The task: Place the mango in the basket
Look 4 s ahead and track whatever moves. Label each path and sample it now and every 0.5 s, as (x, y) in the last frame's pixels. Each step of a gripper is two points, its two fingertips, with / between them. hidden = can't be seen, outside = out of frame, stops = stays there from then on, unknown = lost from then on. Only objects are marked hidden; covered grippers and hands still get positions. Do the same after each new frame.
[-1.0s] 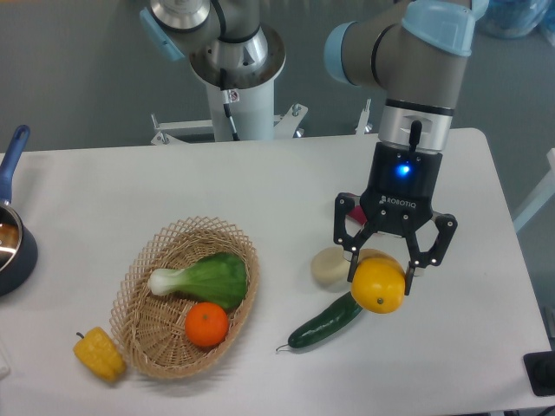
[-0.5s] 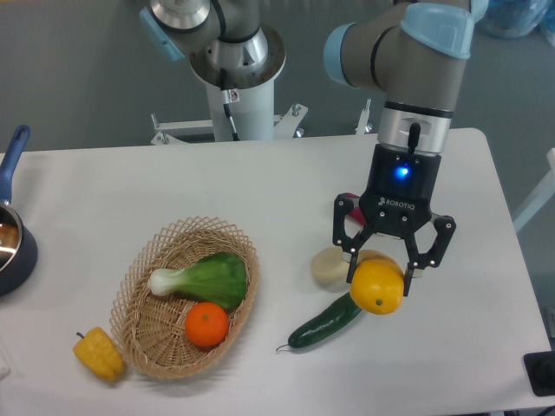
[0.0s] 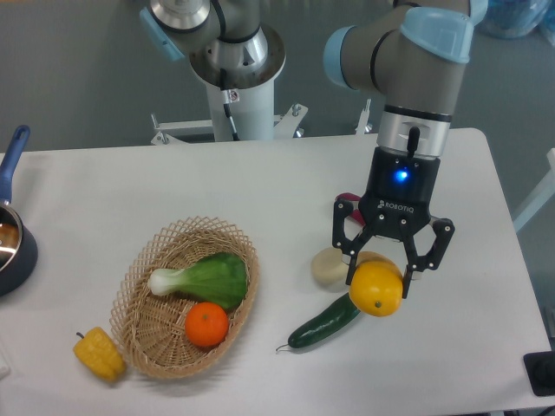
yellow mango: (376, 285) (353, 303) (290, 317) (237, 326) (191, 332) (150, 337) (145, 341) (152, 338) (160, 334)
gripper: (396, 290)/(369, 284) (374, 310)/(349, 303) (315, 327)/(292, 320) (244, 327)/(222, 324) (202, 336)/(181, 334) (172, 341)/(151, 338) (169, 346)/(148, 343) (182, 346)/(133, 338) (220, 338)/(170, 327)

